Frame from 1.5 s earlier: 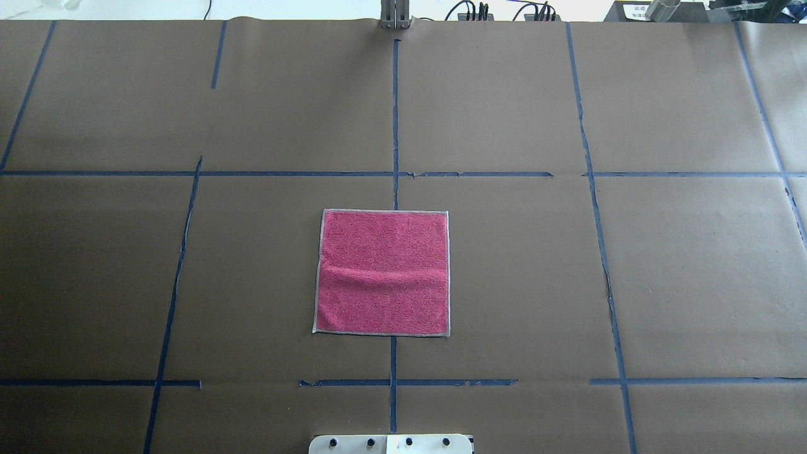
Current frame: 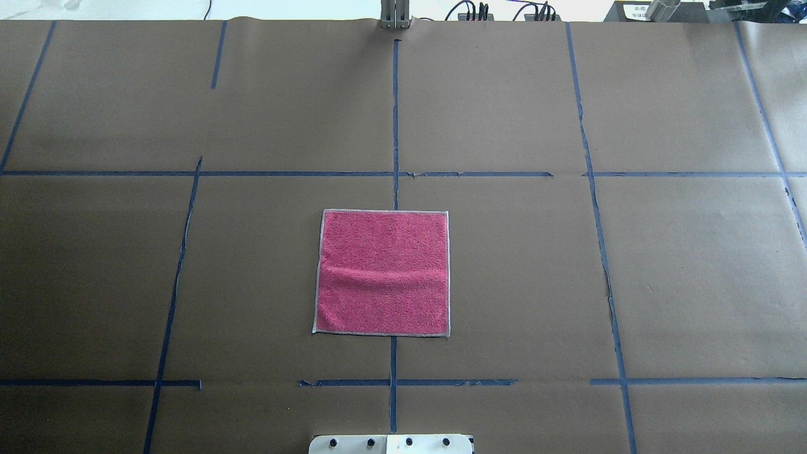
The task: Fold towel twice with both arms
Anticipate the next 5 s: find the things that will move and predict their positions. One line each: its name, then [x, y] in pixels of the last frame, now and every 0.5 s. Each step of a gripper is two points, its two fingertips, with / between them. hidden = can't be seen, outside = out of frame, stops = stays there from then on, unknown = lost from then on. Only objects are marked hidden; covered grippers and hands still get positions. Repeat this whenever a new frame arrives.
robot's left gripper: outside outside/[6, 142] [88, 183]/[138, 189] [192, 246]/[242, 243] [257, 284]/[294, 275] [289, 303]/[317, 297] [300, 315]/[323, 310] [304, 324]/[327, 320] [305, 327]/[327, 323] [307, 328]/[325, 325] [312, 331]/[326, 329]
robot's right gripper: outside outside [703, 189]/[747, 191] [587, 225]/[633, 232] [504, 259]/[546, 272] [470, 283]/[512, 297] stops

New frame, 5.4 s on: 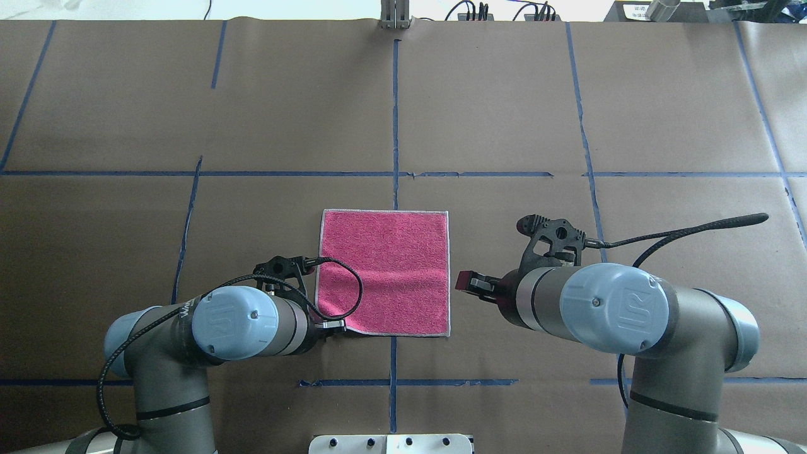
robot's right gripper: [467, 286]/[509, 300] [459, 308]/[499, 323] [441, 325]/[473, 341] [438, 326]/[465, 340] [435, 325]/[461, 339] [436, 324]/[459, 337] [436, 324]/[453, 334] [438, 324]/[453, 333] [440, 324]/[449, 329] [444, 324]/[444, 324] [444, 314]/[445, 314]

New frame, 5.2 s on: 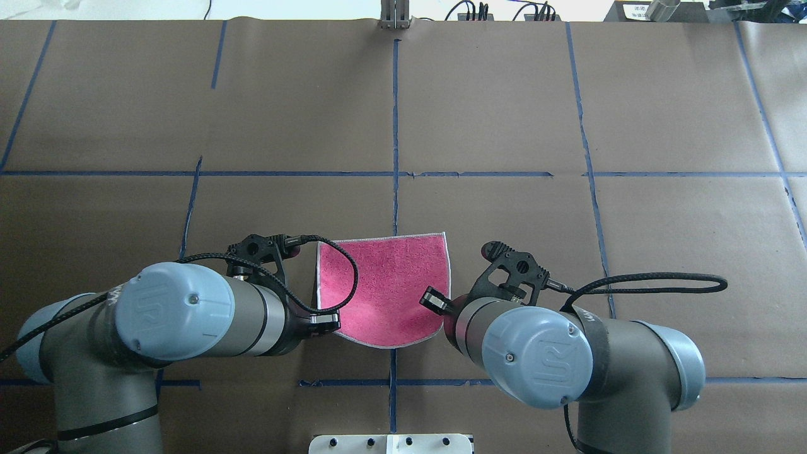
pink and grey towel: [385, 289] [382, 287] [380, 286] [379, 282] [380, 274] stops
robot's left gripper: [318, 326]/[318, 326] [311, 321]/[311, 321] [306, 296]/[306, 296] [312, 277]/[312, 277] [310, 251]/[312, 250] [282, 219]/[314, 214] [278, 237]/[327, 232] [288, 273]/[333, 266] [306, 292]/[331, 285] [306, 297]/[332, 291] [309, 303]/[330, 298]
robot's right gripper: [448, 311]/[448, 312] [452, 313]/[453, 313] [449, 295]/[449, 295] [440, 268]/[441, 268] [441, 244]/[448, 248] [432, 200]/[467, 216] [458, 179]/[506, 191] [516, 156]/[567, 162] [530, 151]/[582, 156] stops

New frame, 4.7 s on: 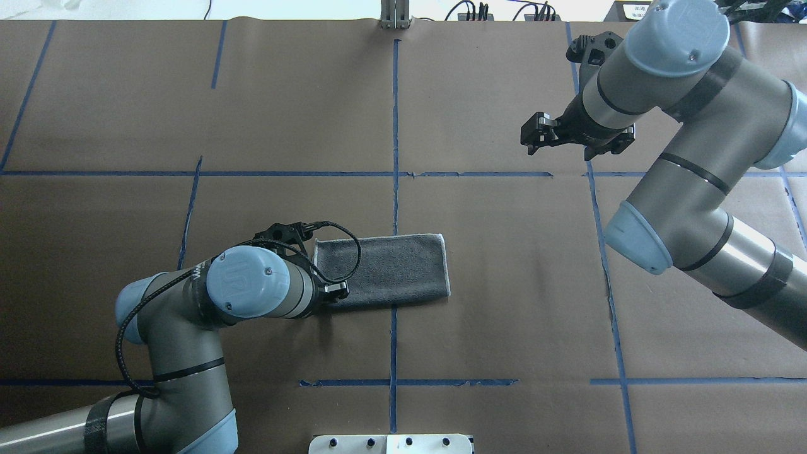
pink and grey towel: [381, 271] [381, 271] [385, 271] [394, 270] [415, 261] [426, 251] stops
robot's left gripper: [307, 301]/[331, 294] [311, 303]/[328, 299] [321, 301]/[324, 301] [344, 294]/[345, 294] [405, 274]/[406, 274] [443, 257]/[443, 256] [446, 235]/[447, 235] [422, 217]/[460, 212] [376, 206]/[427, 206] [233, 174]/[284, 188] [30, 134]/[75, 160]
robot's right gripper: [531, 151]/[582, 156] [530, 151]/[582, 156] [531, 150]/[582, 155] [537, 149]/[589, 154] [555, 147]/[607, 152] [562, 148]/[613, 153] [561, 148]/[613, 153] [560, 148]/[612, 153] [582, 149]/[634, 151] [691, 152]/[742, 145] outside

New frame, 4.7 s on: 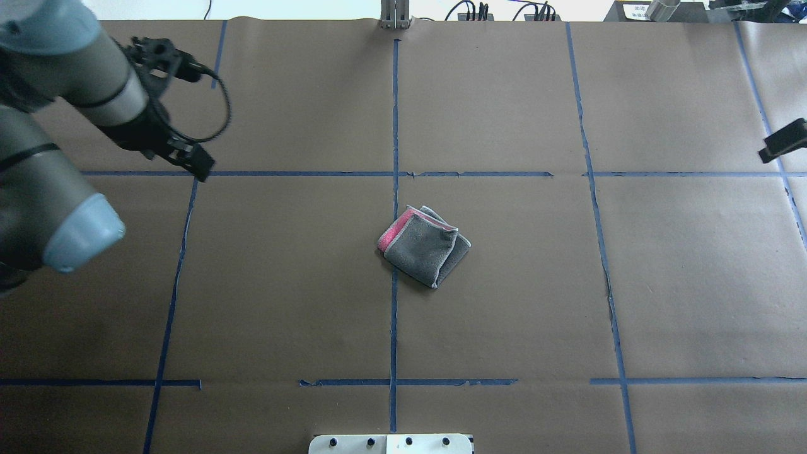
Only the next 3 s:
robot's left gripper: [156, 156]/[205, 176] outside/[1, 164] outside outside outside stops
robot's right gripper: [760, 158]/outside outside outside outside stops

